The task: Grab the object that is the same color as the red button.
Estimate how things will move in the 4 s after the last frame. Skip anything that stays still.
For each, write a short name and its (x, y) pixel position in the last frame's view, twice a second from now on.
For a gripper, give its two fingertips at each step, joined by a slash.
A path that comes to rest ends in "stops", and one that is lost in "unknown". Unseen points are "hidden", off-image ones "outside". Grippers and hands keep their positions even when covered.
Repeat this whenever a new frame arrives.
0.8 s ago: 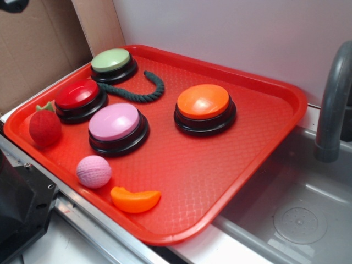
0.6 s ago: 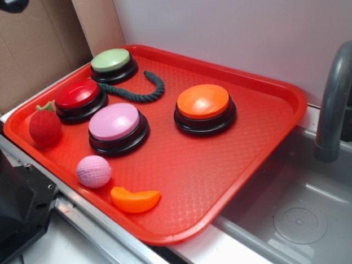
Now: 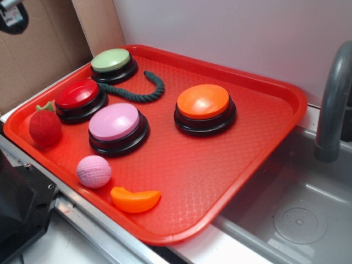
red plush strawberry: (45, 127) (45, 127) (45, 127) (45, 127) (46, 127) (46, 127) (47, 127) (45, 115) (40, 95)
robot's right gripper: outside/(21, 28) outside/(20, 54) outside/(16, 87) outside/(30, 103) (17, 113)/(48, 117) (30, 126)/(59, 130) (38, 129)/(60, 132) (43, 128)/(60, 131) (38, 97)/(55, 101)

